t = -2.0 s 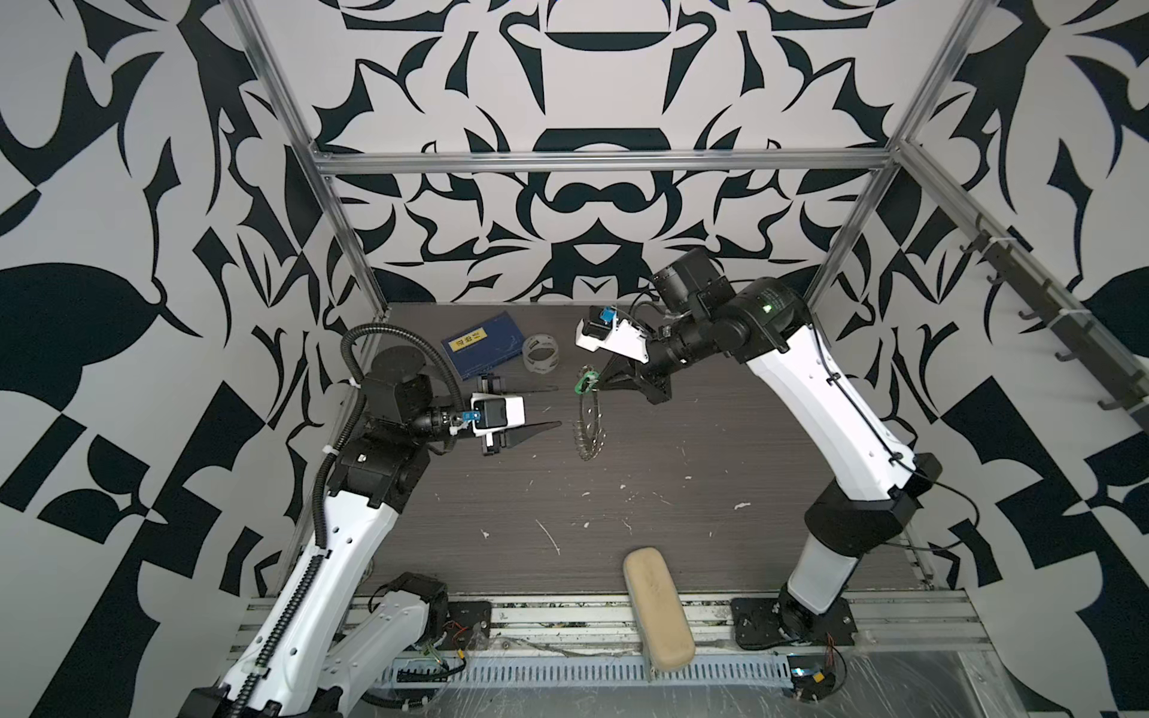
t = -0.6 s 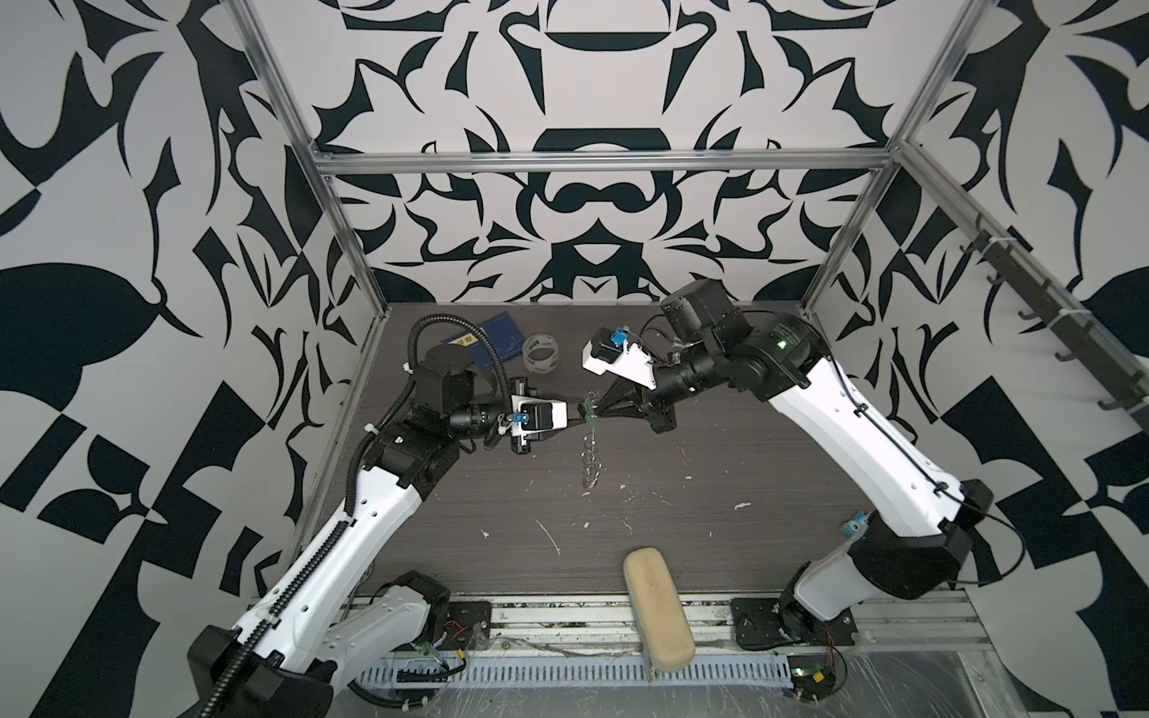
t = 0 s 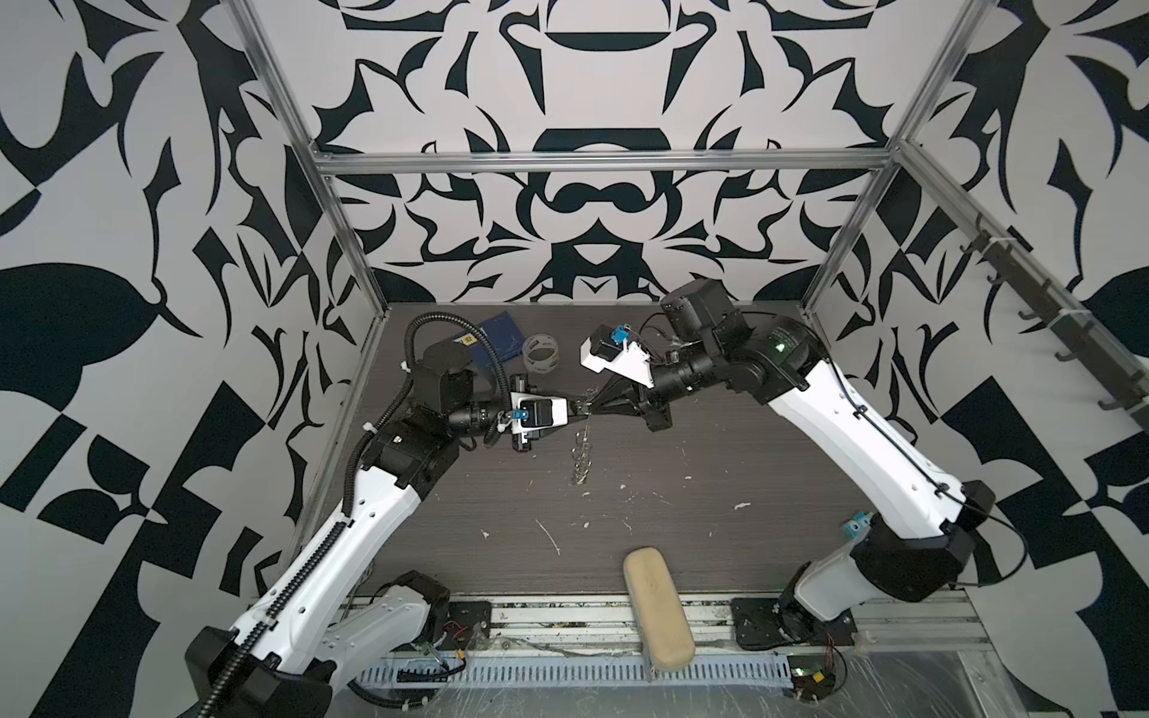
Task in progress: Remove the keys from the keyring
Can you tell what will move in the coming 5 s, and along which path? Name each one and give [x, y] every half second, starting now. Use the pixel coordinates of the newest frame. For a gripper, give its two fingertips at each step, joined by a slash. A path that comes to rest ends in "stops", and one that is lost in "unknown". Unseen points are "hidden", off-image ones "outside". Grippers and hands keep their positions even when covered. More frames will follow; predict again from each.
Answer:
key with green cap: [580, 406] [580, 401] [580, 396] [578, 395] [576, 396] [577, 398] [579, 398] [581, 398] [581, 392] [580, 380] [581, 375]
large metal keyring with small loops: [582, 443] [583, 439] [582, 436] [574, 437] [571, 441] [575, 444] [576, 442] [578, 439] [578, 431] [578, 418] [579, 414]
left gripper: [583, 409]/[583, 404] [582, 403]/[582, 399] [581, 398]/[581, 395] [580, 397]/[580, 394] [580, 398]/[580, 395] [580, 400]/[580, 397] [582, 400]/[582, 397] [583, 400]/[583, 397] [583, 394]/[583, 390] [582, 383]/[582, 380] [582, 378]/[582, 374]
right gripper: [589, 407]/[591, 411] [588, 404]/[590, 409] [587, 400]/[588, 407] [586, 388]/[586, 404] [582, 388]/[584, 403] [580, 398]/[583, 404] [583, 398]/[585, 403] [587, 397]/[588, 402] [588, 390]/[588, 395] [586, 380]/[588, 384] [592, 372]/[593, 383]

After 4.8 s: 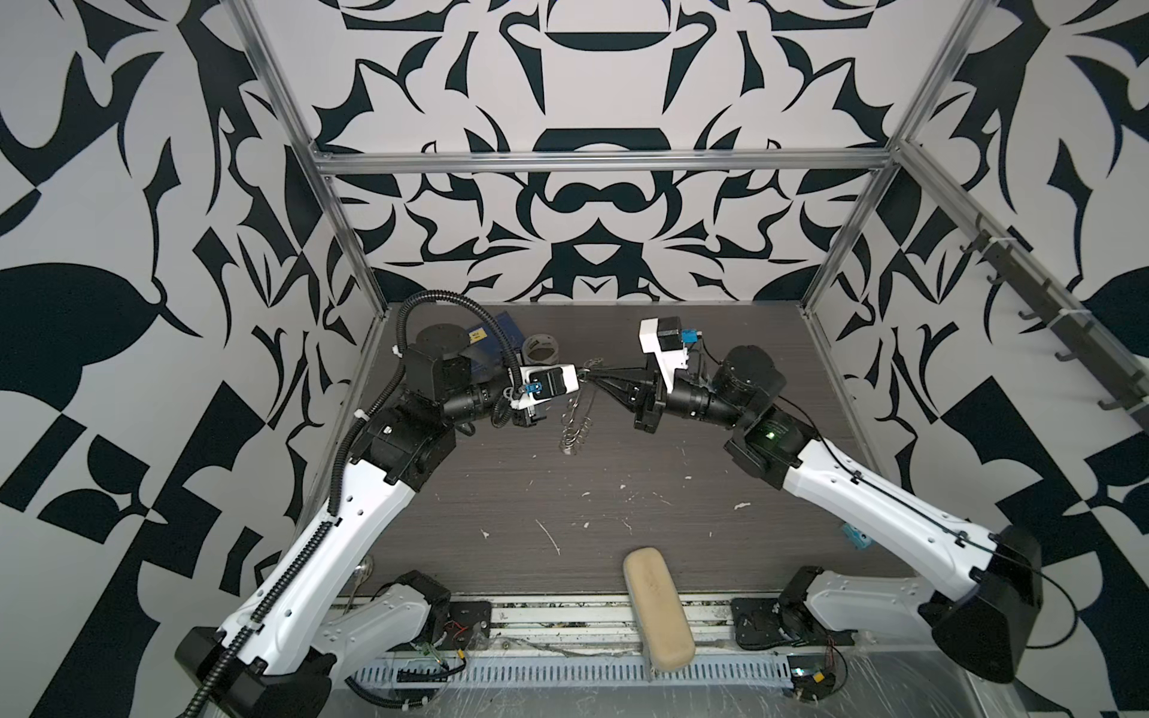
right gripper: [585, 373]/[587, 377] [603, 370]/[601, 393] [585, 375]/[585, 395] [587, 377]/[588, 391] [586, 380]/[587, 389] [582, 382]/[582, 402] stops

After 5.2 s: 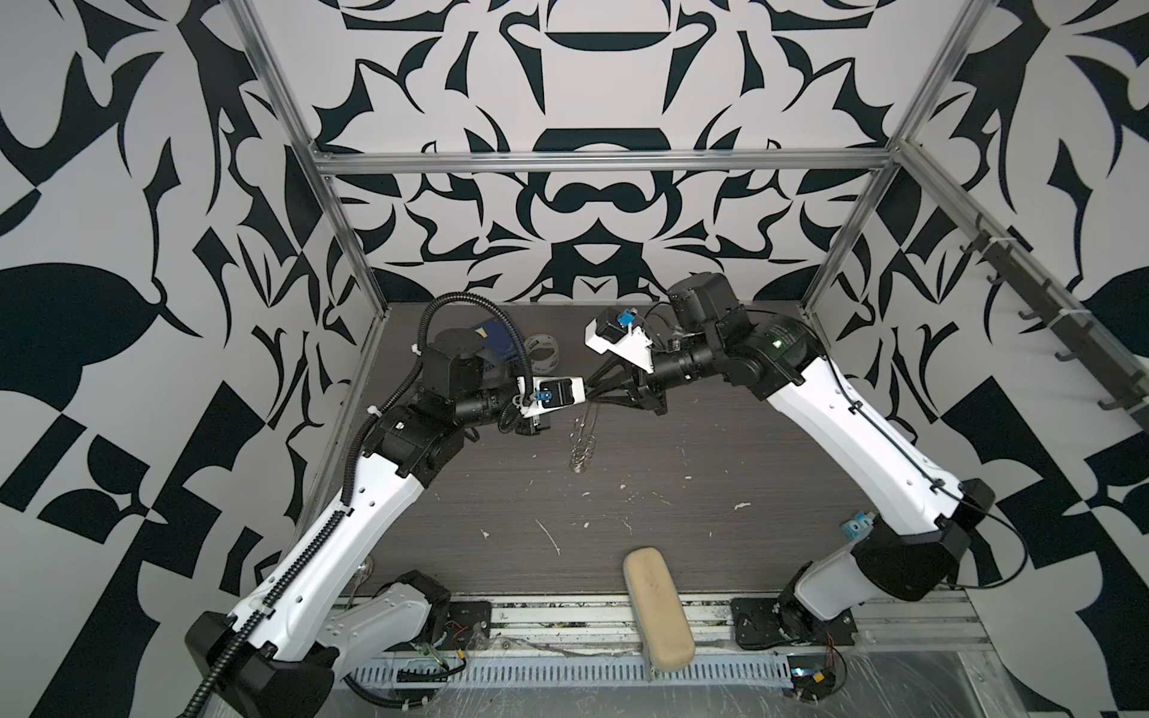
right gripper: [585, 384]/[585, 398] [589, 395]/[589, 413] [595, 385]/[594, 414] [605, 390]/[600, 417] [598, 393]/[594, 419] [592, 395]/[589, 421] [592, 398]/[589, 424] [591, 400]/[589, 427] [589, 400]/[587, 427] [601, 391]/[594, 419] [605, 388]/[596, 416]

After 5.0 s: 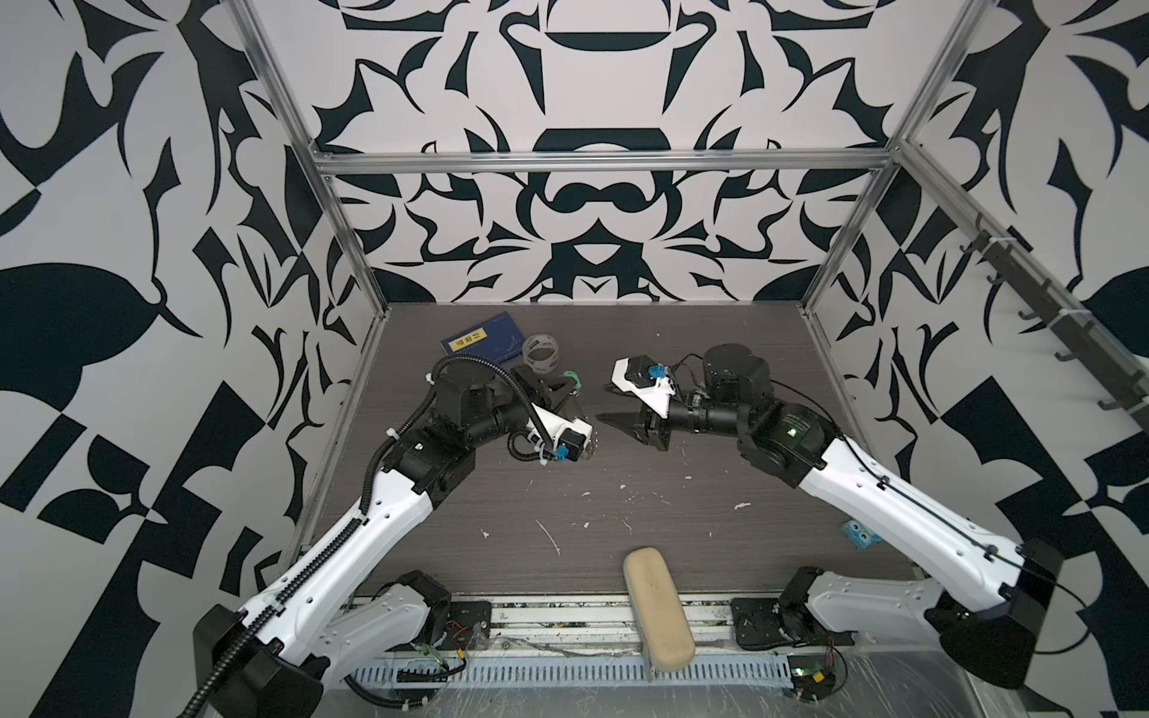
key with green cap: [571, 382] [581, 362] [587, 355] [590, 358] [589, 358] [589, 356] [589, 354] [586, 348] [591, 337] [583, 334] hidden
large metal keyring with small loops: [580, 427] [588, 409] [592, 409] [581, 411] [588, 415] [596, 412] [604, 412] [592, 406] [587, 388] [599, 372] [626, 383]
left gripper: [576, 386]/[574, 382] [584, 368]/[582, 363] [590, 362]/[588, 357] [592, 364]/[592, 359] [592, 364]/[591, 359] [591, 363]/[591, 358] [592, 361]/[591, 356] [588, 355]/[586, 350] [592, 343]/[590, 337] [584, 339]/[582, 334] [555, 344]/[552, 340]
right gripper: [605, 388]/[596, 416] [605, 384]/[600, 415] [616, 376]/[612, 404] [606, 369]/[604, 389] [598, 369]/[597, 383] [593, 371]/[593, 387] [592, 372]/[594, 379] [591, 362]/[593, 367] [595, 341]/[597, 346] [608, 333]/[609, 338] [641, 350]/[640, 355]

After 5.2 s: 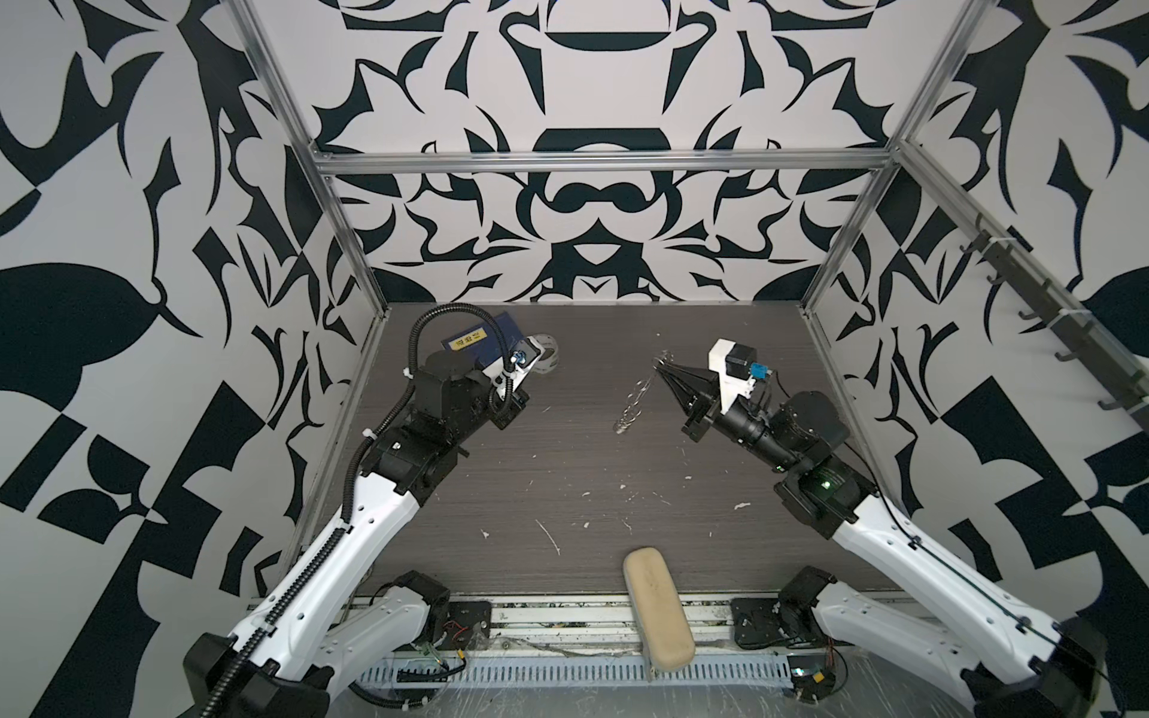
large metal keyring with small loops: [639, 395] [675, 423] [699, 446] [707, 462] [711, 473] [717, 472] [719, 473] [702, 464] [692, 458] stops
left gripper: [539, 348]/[535, 345] [515, 374]/[511, 372] [503, 400]/[500, 398] [510, 425]/[506, 423] [516, 445]/[511, 443] [522, 449]/[519, 437] [527, 441]/[529, 412] [529, 437]/[532, 407] [519, 419]/[509, 398] [492, 393]/[456, 392] [464, 410]/[424, 410]
right gripper: [659, 363]/[657, 368] [698, 397]/[695, 403] [723, 423]/[720, 428] [727, 435]/[723, 439] [727, 441]/[724, 444] [733, 440]/[730, 443] [740, 444]/[736, 447] [710, 438]/[699, 439] [716, 429]/[692, 429] [765, 421]/[723, 422] [775, 420]/[721, 422]

